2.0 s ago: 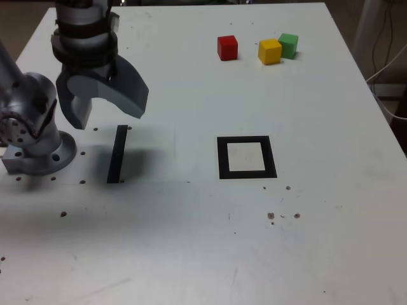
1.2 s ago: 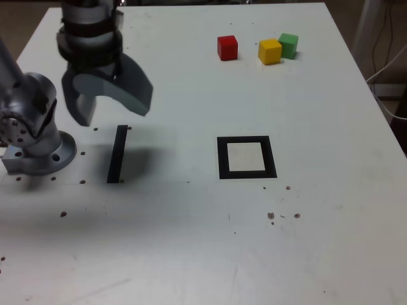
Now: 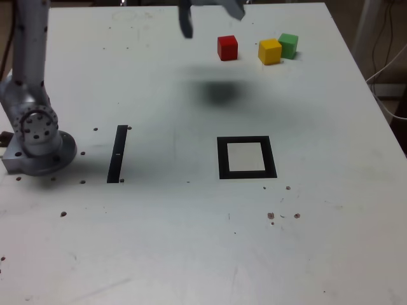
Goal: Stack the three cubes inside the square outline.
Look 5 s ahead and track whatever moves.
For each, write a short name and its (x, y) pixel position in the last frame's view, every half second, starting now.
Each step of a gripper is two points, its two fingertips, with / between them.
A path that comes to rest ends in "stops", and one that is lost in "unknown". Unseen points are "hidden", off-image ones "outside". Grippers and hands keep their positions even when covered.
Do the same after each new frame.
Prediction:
red cube: (228, 48) (228, 48) (228, 48) (228, 48) (228, 48) (228, 48) (227, 47) (226, 42) (228, 71) (231, 110) (243, 138)
gripper: (243, 27)/(194, 27) (242, 29)/(199, 29) (252, 41)/(212, 42) (254, 50)/(217, 49) (246, 49)/(219, 49) (237, 50)/(221, 50) (233, 49)/(221, 49) (234, 40)/(221, 40) (233, 74)/(218, 73) (240, 117)/(223, 115) (250, 144)/(233, 142)

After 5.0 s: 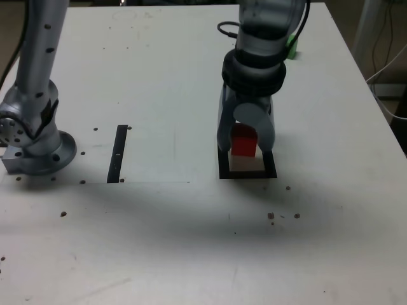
red cube: (244, 140) (242, 147) (244, 151) stops
gripper: (251, 146)/(234, 143) (249, 152)/(233, 150) (280, 157)/(229, 147) (275, 146)/(221, 136) (275, 122)/(222, 110) (284, 67)/(234, 59) (290, 38)/(245, 34) (291, 49)/(249, 44) (289, 58)/(247, 52) (291, 60)/(249, 52) (289, 59)/(250, 39)

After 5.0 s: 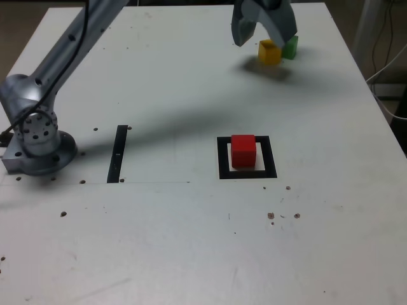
yellow cube: (270, 52) (270, 52) (270, 52) (268, 52) (262, 51) (261, 41) (260, 31) (242, 50) (235, 86) (232, 103) (235, 112)
gripper: (289, 59)/(250, 39) (281, 69)/(255, 44) (278, 70)/(254, 47) (273, 64)/(254, 46) (267, 64)/(254, 52) (270, 60)/(258, 50) (271, 40)/(256, 32) (247, 60)/(232, 52) (241, 110)/(223, 103) (237, 123)/(217, 118) (250, 139)/(230, 136)

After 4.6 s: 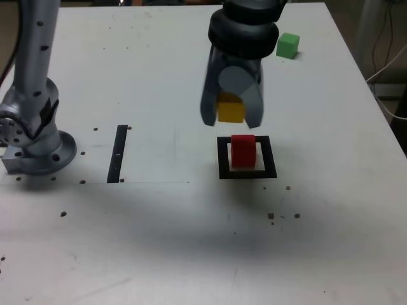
yellow cube: (231, 105) (236, 114) (241, 123) (243, 127) (243, 131) stops
gripper: (240, 125)/(220, 120) (250, 143)/(230, 139) (251, 142)/(231, 139) (252, 143)/(233, 140) (260, 151)/(232, 147) (285, 153)/(228, 145) (288, 131)/(230, 122) (292, 109)/(234, 98) (303, 81)/(250, 70) (312, 56)/(262, 44) (321, 50)/(276, 40)

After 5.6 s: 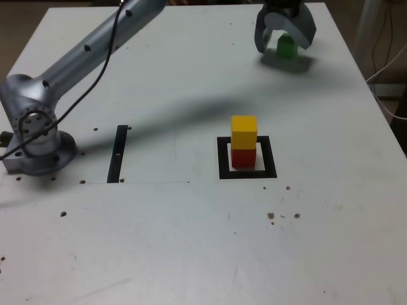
green cube: (287, 46) (287, 46) (286, 46) (281, 45) (279, 38) (273, 35) (252, 51) (184, 62) (219, 92) (243, 111) (245, 115)
gripper: (314, 55)/(273, 44) (315, 60)/(277, 50) (301, 57)/(275, 48) (289, 54)/(277, 50) (284, 44)/(278, 42) (284, 35)/(278, 33) (253, 60)/(245, 57) (182, 73)/(173, 72) (223, 108)/(213, 107) (245, 122)/(235, 121) (242, 121)/(232, 120)

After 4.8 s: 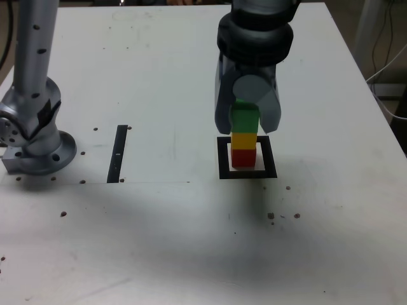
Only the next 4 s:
gripper: (245, 125)/(234, 124) (246, 121)/(235, 120) (255, 125)/(232, 122) (283, 133)/(223, 123) (288, 127)/(228, 119) (263, 101)/(198, 92) (198, 96)/(136, 83) (190, 99)/(130, 91) (155, 124)/(96, 116)

